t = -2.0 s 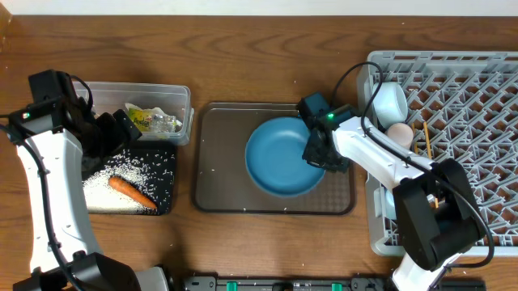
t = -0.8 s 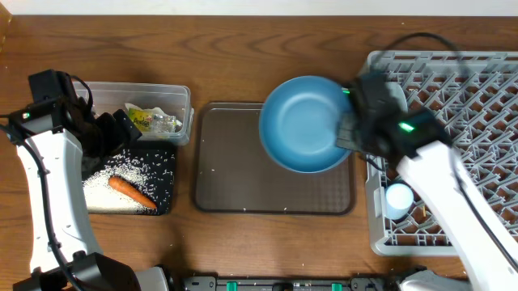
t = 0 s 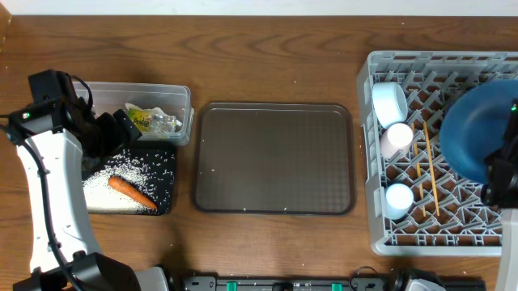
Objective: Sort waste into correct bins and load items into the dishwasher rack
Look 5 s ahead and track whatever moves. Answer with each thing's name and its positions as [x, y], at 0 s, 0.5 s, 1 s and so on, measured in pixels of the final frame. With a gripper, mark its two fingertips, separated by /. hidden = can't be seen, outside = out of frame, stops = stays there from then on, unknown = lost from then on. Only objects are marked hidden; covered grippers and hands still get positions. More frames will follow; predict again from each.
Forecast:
blue plate: [491, 132] [487, 133] [471, 137] [465, 138] [465, 138] [465, 138] [468, 139] [475, 81] [461, 65] [456, 88] [448, 93]
robot's right gripper: outside outside [496, 162]/[513, 177] [500, 168]/outside [446, 106]/[473, 117] [421, 126]/[430, 129] [423, 121]/[423, 121] [464, 71]/[464, 71] [440, 84]/[440, 84] [448, 104]/[448, 104] [444, 108]/[444, 108]

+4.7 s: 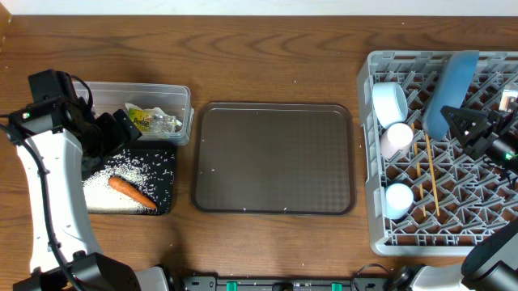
blue plate: [451, 95] [447, 93] [442, 91] [438, 89] [451, 98] [467, 114] [465, 134] [461, 137] stops
robot's right gripper: [444, 108]/[444, 108] [442, 104]/[442, 104] [434, 101]/[434, 101] [432, 105]/[432, 105] [447, 110]/[447, 110] [478, 130]/[482, 139] [513, 140]/[509, 165] outside [437, 112]/[464, 134] [427, 127]/[469, 146] [429, 127]/[472, 147]

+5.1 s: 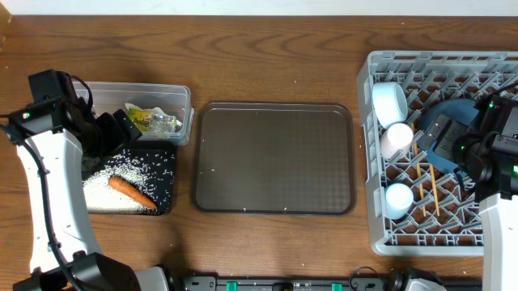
robot's right gripper: [429, 127]/[473, 147] [434, 129]/[479, 149] [415, 179]/[462, 194] [406, 162]/[452, 170] [385, 165]/[430, 165] [374, 169]/[421, 161] [388, 164]/[435, 165] stops

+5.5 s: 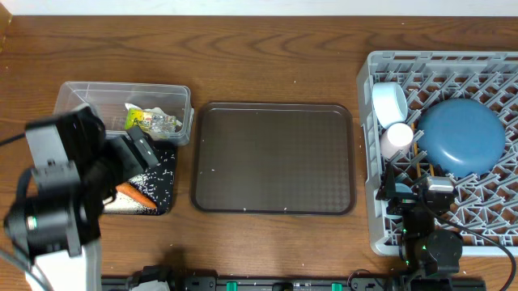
robot's left gripper: [108, 159]/[151, 138] [132, 191]/[174, 177] [155, 161]/[192, 157] [160, 168]/[195, 165] [153, 165]/[193, 166] [151, 163]/[194, 168] [151, 164]/[194, 167] [148, 165]/[191, 166] stops

